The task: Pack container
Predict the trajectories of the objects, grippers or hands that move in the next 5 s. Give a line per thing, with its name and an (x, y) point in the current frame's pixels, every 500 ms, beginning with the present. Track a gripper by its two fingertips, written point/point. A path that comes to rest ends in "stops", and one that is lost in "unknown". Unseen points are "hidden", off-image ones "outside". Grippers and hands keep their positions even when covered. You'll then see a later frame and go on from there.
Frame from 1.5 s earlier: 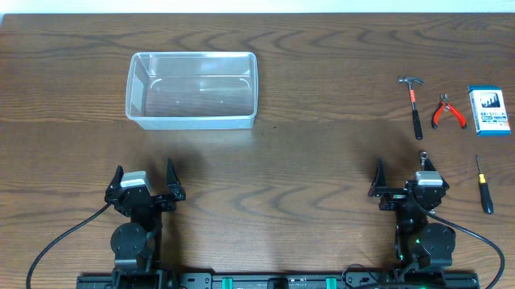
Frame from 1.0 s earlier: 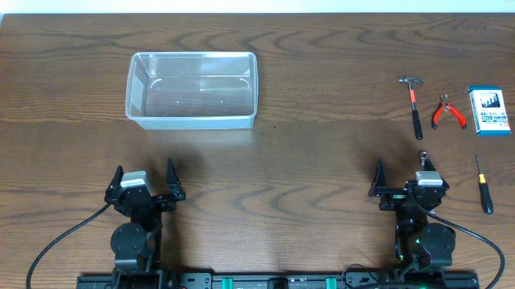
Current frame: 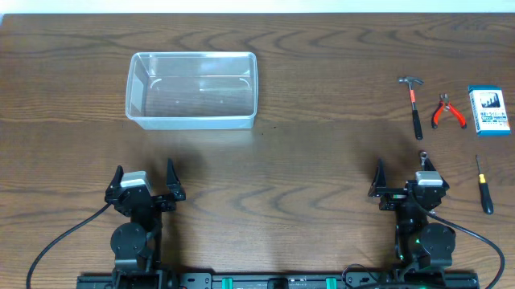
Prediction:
robot's right gripper: (380, 160)/(424, 161) (380, 160)/(424, 161) (380, 160)/(424, 161) (380, 160)/(424, 161) (380, 160)/(424, 161) (380, 160)/(424, 161) (366, 162)/(404, 159) (340, 179)/(365, 167) (327, 199)/(342, 181) (325, 206)/(336, 188) (344, 162)/(369, 151)

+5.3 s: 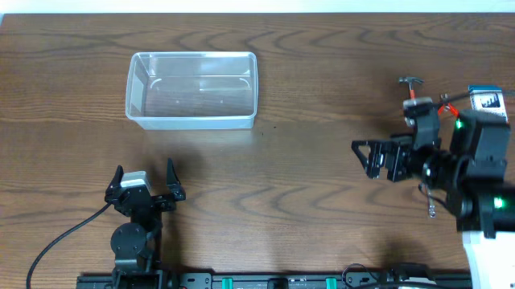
robot's left gripper: (130, 161)/(174, 158) (130, 161)/(174, 158) (133, 160)/(177, 159) (148, 161)/(190, 163) (119, 128)/(172, 136) (93, 109)/(146, 110) (76, 103)/(129, 99) (76, 98)/(129, 94) stops
robot's right gripper: (353, 143)/(389, 138) (390, 134)/(436, 143) (397, 127)/(443, 138) (396, 129)/(442, 140) (384, 125)/(428, 135) (315, 127)/(356, 120) (279, 88)/(320, 79) (258, 78)/(297, 72) (243, 93)/(280, 88) (243, 98)/(279, 94) (244, 101)/(279, 97)

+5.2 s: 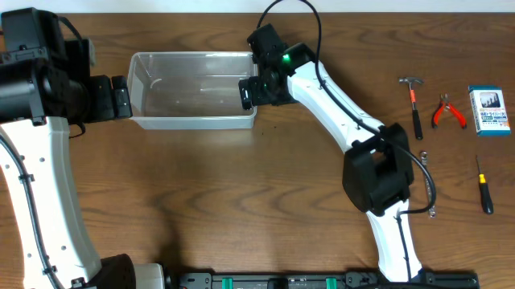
clear plastic container: (192, 90) (192, 90) (196, 90) (206, 90) (216, 89) (226, 89) (245, 93) (270, 109) (289, 107) (293, 104) (295, 106)
robot's right gripper: (244, 102)/(279, 99) (247, 101)/(281, 98) (254, 96)/(277, 95) (266, 88)/(274, 88) (287, 83)/(287, 83) (289, 84)/(289, 84) (310, 83)/(310, 83) (341, 96)/(341, 96) (358, 93)/(358, 93) (358, 97)/(358, 97) (362, 101)/(362, 101)

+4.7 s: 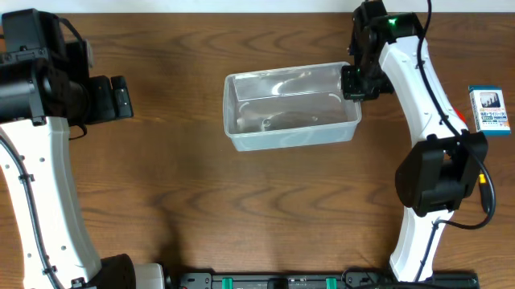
clear plastic container: (292, 106) (296, 107) (301, 108) (305, 108) stops
robot's right gripper: (357, 99)/(357, 99) (369, 100)/(369, 100) (371, 104)/(371, 104) (370, 105)/(370, 105) (369, 107)/(369, 107) (367, 108)/(371, 108) (367, 109)/(371, 109) (359, 101)/(368, 99) (357, 99)/(367, 97) (367, 96)/(378, 94) (366, 99)/(377, 97)

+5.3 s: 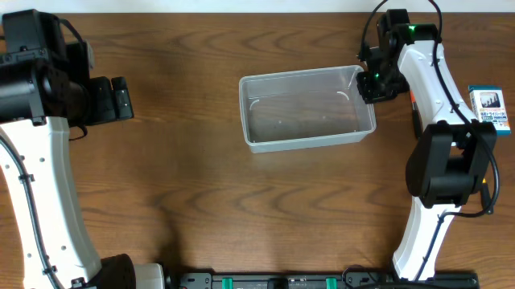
robot's right gripper: (367, 101)/(372, 100) (369, 103)/(370, 103) (370, 105)/(370, 105) (369, 105)/(370, 105) (369, 105)/(370, 105) (363, 105)/(376, 105) (363, 92)/(387, 93) (387, 79)/(431, 81) (414, 82)/(460, 81) (429, 67)/(475, 64) (411, 82)/(451, 80)

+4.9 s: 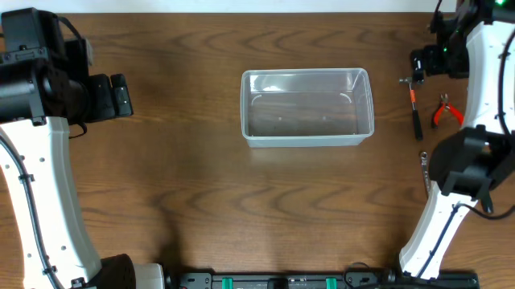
robot's right gripper: (414, 79)/(455, 77) (411, 91)/(449, 89) (413, 95)/(449, 95) (412, 90)/(449, 92) (396, 100)/(431, 100) (395, 97)/(430, 97) (393, 96)/(427, 97) (393, 92)/(427, 93) (399, 94)/(421, 95) (405, 95)/(416, 95) (409, 94)/(414, 94)

